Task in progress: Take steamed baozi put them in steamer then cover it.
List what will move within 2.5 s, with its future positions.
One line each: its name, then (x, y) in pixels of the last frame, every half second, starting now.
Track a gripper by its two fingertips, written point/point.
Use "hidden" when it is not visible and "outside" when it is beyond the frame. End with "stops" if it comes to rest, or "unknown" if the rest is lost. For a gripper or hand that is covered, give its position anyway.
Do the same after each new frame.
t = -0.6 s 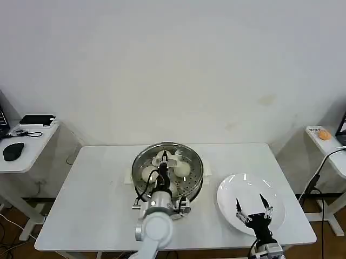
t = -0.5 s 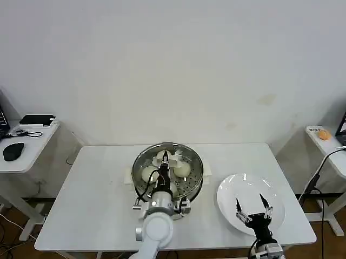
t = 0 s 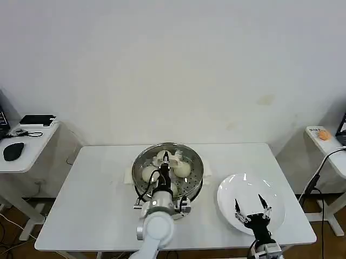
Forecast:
robot's left gripper: (170, 147)/(171, 161) (169, 147)/(171, 161) (160, 149)/(165, 163) (117, 162)/(135, 172) (83, 183)/(106, 185) (78, 191)/(102, 191)
robot's right gripper: (237, 197)/(257, 193) (236, 197)/(256, 194) (238, 199)/(258, 195) (240, 201)/(260, 196) (238, 202)/(258, 197) (235, 204)/(254, 198)

